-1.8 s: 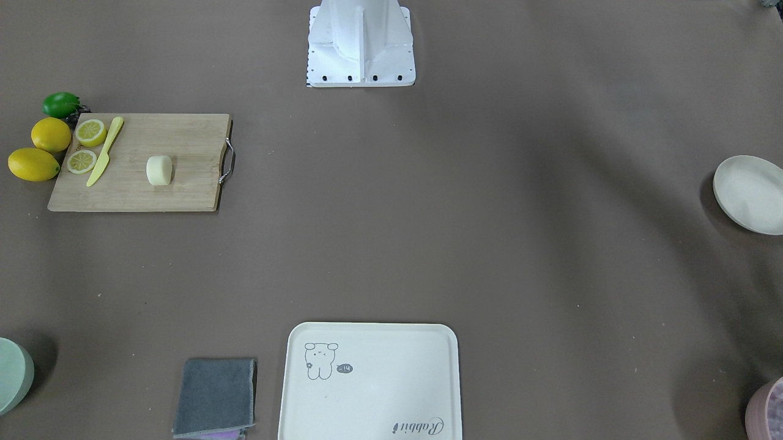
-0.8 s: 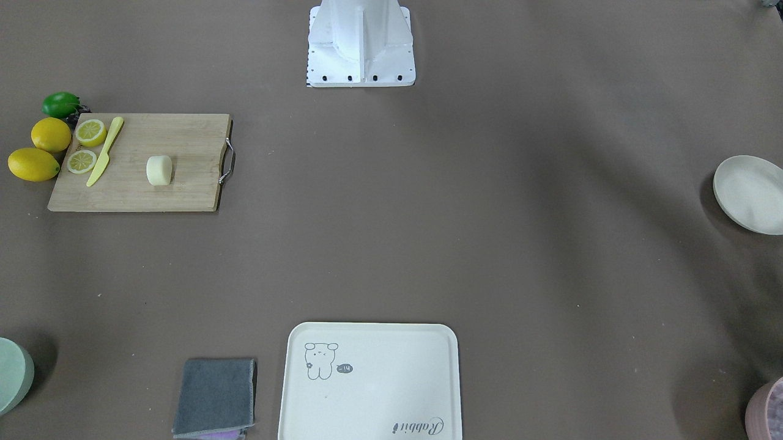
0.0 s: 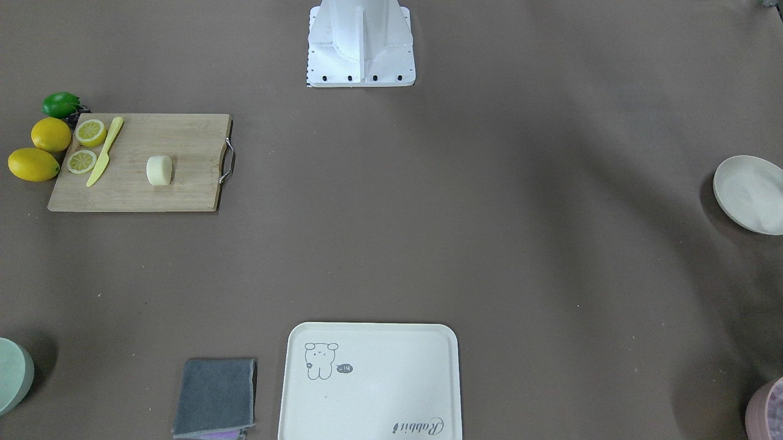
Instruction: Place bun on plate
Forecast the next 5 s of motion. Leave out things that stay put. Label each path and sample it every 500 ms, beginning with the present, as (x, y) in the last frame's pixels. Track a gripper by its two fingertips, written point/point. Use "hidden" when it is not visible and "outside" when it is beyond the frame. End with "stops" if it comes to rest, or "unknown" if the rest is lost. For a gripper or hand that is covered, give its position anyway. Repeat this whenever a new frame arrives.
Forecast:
round white plate: (761, 196) (761, 196) (761, 196) (755, 203) (742, 218) (725, 235) (695, 258) (556, 277) (438, 254) (395, 234) (377, 217)
right gripper: outside outside (779, 202)/(782, 208) (779, 207)/(781, 212) (778, 216)/(781, 221) (768, 230)/(772, 234) (740, 253)/(744, 258) (604, 268)/(609, 271) (486, 246)/(491, 249) (441, 228)/(451, 231) (421, 213)/(439, 218)

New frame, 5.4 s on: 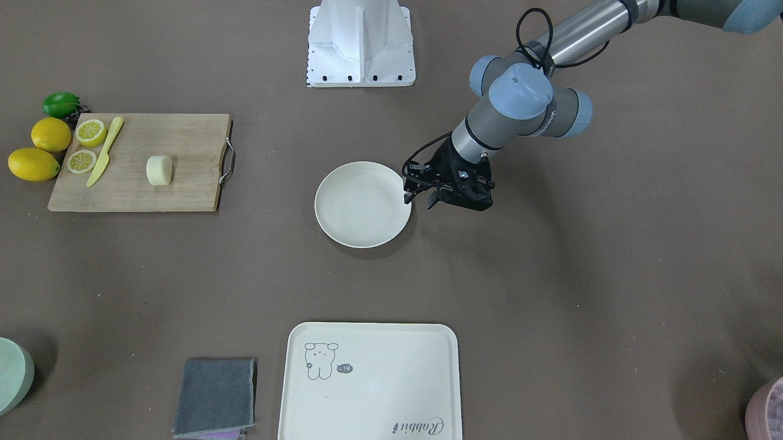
left gripper: outside outside outside (53, 220)/(0, 230) (96, 205)/(45, 215) (141, 190)/(91, 200) (176, 176)/(128, 187) (176, 170)/(130, 183) (176, 166)/(136, 178) (174, 167)/(148, 175) (178, 171)/(154, 179)
right gripper: (406, 202)/(429, 208) (489, 220)/(525, 233) (574, 236)/(622, 256) (681, 222)/(732, 246) (711, 219)/(752, 243) (737, 216)/(769, 240) (760, 213)/(782, 236) (768, 209)/(782, 233) (774, 207)/(782, 230) stops

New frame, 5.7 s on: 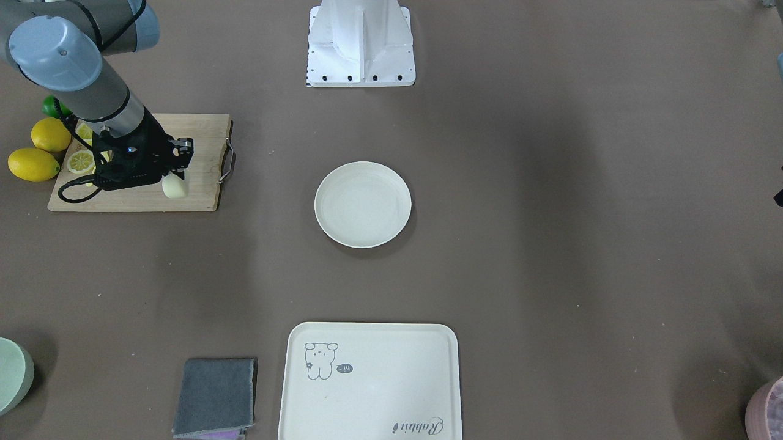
pale steamed bun: (174, 185) (251, 192) (329, 199) (356, 194) (366, 196) (369, 199) stops
left gripper: (182, 177)/(163, 183) (257, 182)/(240, 189) (331, 187)/(318, 194) (356, 182)/(345, 189) (370, 174)/(343, 192) (376, 175)/(336, 201) (373, 183)/(330, 212) (309, 223)/(255, 250) (240, 265)/(176, 290) outside outside

